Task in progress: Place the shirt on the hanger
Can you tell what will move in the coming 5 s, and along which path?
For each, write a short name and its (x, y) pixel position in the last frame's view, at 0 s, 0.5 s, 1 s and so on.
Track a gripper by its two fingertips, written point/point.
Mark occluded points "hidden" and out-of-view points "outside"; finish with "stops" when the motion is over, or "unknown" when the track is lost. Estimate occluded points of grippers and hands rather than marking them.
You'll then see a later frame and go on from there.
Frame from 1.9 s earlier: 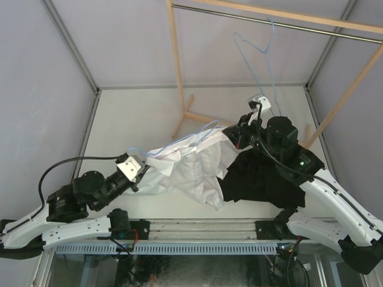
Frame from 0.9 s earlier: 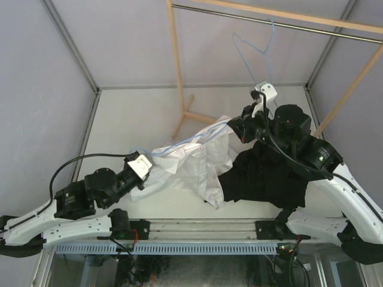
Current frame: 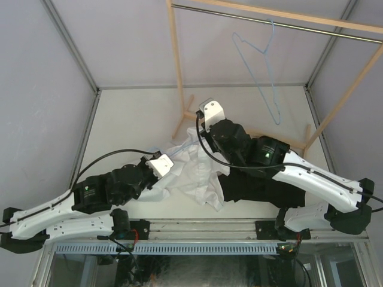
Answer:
white collared shirt: (184, 170) (178, 173) (177, 156) (172, 135) (170, 165) (175, 168) (179, 178) (182, 180) (182, 182) (189, 175) (196, 168)
light blue wire hanger: (175, 156) (170, 157) (163, 133) (154, 106) (163, 138) (169, 153) (174, 167) (177, 171) (178, 172) (197, 159) (213, 150)
robot's left gripper: (162, 164)/(162, 164) (157, 160)/(157, 160) (148, 137)/(148, 137) (128, 97)/(128, 97) (146, 133)/(146, 133) (152, 155)/(152, 155) (167, 169)/(167, 169) (170, 173)/(170, 173) (168, 173)/(168, 173) (147, 148)/(163, 173) (139, 146)/(158, 161)
robot's right gripper: (209, 131)/(210, 130) (197, 158)/(197, 158) (184, 162)/(185, 161) (179, 133)/(179, 132) (173, 172)/(176, 168) (204, 172)/(210, 159) (184, 171)/(188, 156) (170, 169)/(172, 157) (166, 167)/(167, 165) (187, 145)/(187, 143) (211, 134)/(211, 133)

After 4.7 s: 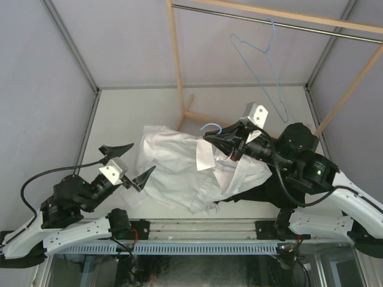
white collared shirt: (194, 169) (197, 168) (199, 166) (203, 154) (209, 117) (214, 118) (213, 121) (210, 122) (203, 111) (205, 120) (215, 147)
light blue wire hanger: (209, 150) (215, 150) (221, 150) (225, 131) (233, 82) (218, 81) (211, 85) (209, 88) (216, 77) (219, 90) (219, 124)
robot's left gripper: (136, 145)/(155, 165) (147, 150)/(147, 151) (131, 148)/(131, 148) (128, 144)/(128, 144) (90, 119)/(112, 126) (160, 137)/(178, 153) (189, 146)/(207, 160) (197, 143)/(198, 143) (166, 133)/(166, 133) (171, 146)/(178, 150) (152, 147)/(168, 160)
robot's right gripper: (205, 135)/(205, 134) (213, 134)/(213, 133) (231, 133)/(232, 132) (233, 117)/(234, 115) (255, 28)/(256, 27) (206, 45)/(207, 44) (205, 48)/(206, 47) (204, 52)/(205, 51) (228, 31)/(229, 31) (210, 47)/(211, 46) (214, 87)/(215, 85)

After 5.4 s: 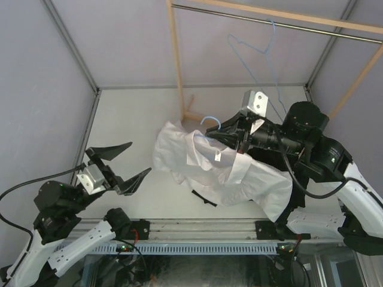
white collared shirt: (224, 172) (224, 177) (223, 178) (222, 179) (214, 179) (208, 181) stops
light blue wire hanger: (219, 154) (217, 173) (212, 180) (210, 178) (202, 178) (196, 182) (194, 189) (192, 189) (193, 186) (194, 182) (194, 182)
robot's left gripper: (134, 143)/(151, 167) (162, 155)/(169, 184) (180, 165)/(180, 190) (184, 180)/(184, 184) (173, 179)/(173, 179) (163, 186)/(163, 186) (162, 192)/(162, 192) (162, 193)/(162, 193) (153, 182)/(154, 189) (157, 161)/(164, 183) (169, 168)/(172, 186)
robot's right gripper: (207, 131)/(207, 130) (203, 164)/(203, 163) (198, 173)/(197, 171) (196, 171)/(196, 169) (215, 180)/(215, 161) (234, 193)/(235, 172) (224, 197)/(224, 178) (214, 197)/(214, 194) (219, 191)/(219, 190) stops

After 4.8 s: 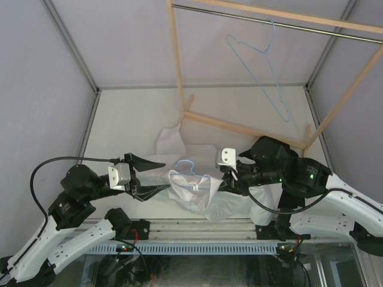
white collared shirt: (209, 182) (209, 182) (209, 182) (209, 182) (209, 182) (210, 182) (210, 182) (209, 181) (208, 180) (208, 178) (214, 158)
light blue wire hanger: (194, 181) (194, 184) (194, 185) (194, 185) (193, 181) (192, 180) (192, 178) (189, 176) (186, 170) (187, 160) (214, 132)
robot's left gripper: (166, 165)/(170, 184) (172, 171)/(174, 185) (172, 179)/(172, 181) (170, 178)/(170, 178) (165, 173)/(165, 173) (168, 169)/(168, 169) (172, 164)/(172, 164) (164, 163)/(164, 163) (160, 163)/(160, 163) (159, 156)/(162, 161) (131, 147)/(146, 164)
robot's right gripper: (217, 188)/(217, 187) (216, 192)/(216, 191) (216, 192)/(216, 191) (216, 191)/(216, 190) (215, 187)/(215, 186) (215, 185)/(215, 184) (215, 187)/(215, 186) (213, 183)/(213, 182) (209, 176)/(209, 175) (209, 166)/(210, 165) (232, 143)/(233, 142)

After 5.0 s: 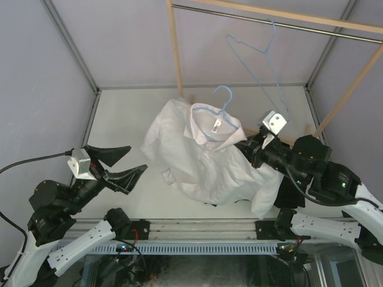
white collared shirt: (214, 157) (224, 129) (237, 112) (247, 101) (241, 114) (232, 115) (226, 109) (223, 102) (221, 98) stops
light blue wire hanger: (217, 129) (245, 89) (258, 67) (262, 53) (244, 62) (229, 60) (224, 52) (222, 46) (222, 47) (219, 50) (220, 54)
robot's left gripper: (131, 147)/(146, 164) (131, 144)/(151, 153) (129, 147)/(150, 154) (128, 150)/(150, 155) (122, 156)/(145, 158) (121, 158)/(144, 161) stops
robot's right gripper: (235, 141)/(236, 140) (257, 108)/(258, 107) (275, 85)/(276, 85) (260, 87)/(261, 86) (230, 87)/(231, 87) (219, 70)/(220, 70) (216, 61)/(216, 61) (213, 56)/(214, 56) (214, 55)/(215, 55) (201, 62)/(214, 63) (217, 89)/(240, 85)

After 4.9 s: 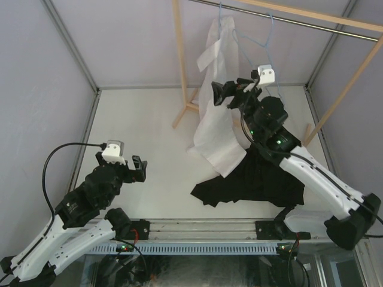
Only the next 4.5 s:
white collared shirt: (219, 99) (218, 99) (218, 99) (217, 100) (217, 100) (215, 98) (214, 92) (216, 85) (213, 88) (213, 90)
robot's left gripper: (123, 159)/(145, 161) (126, 164)/(149, 165) (119, 163)/(142, 163) (122, 162)/(145, 162) (122, 162)/(145, 163) (121, 162)/(144, 162) (105, 164)/(127, 159) (104, 164)/(127, 159) (111, 164)/(133, 160) (84, 150)/(103, 143)
robot's right gripper: (213, 83)/(237, 79) (220, 135)/(241, 124) (227, 151)/(246, 146) (233, 153)/(249, 150) (234, 155)/(239, 154) (218, 170)/(219, 169) (181, 136)/(182, 136) (174, 130)/(188, 124) (183, 170)/(199, 159) (207, 180)/(225, 173)

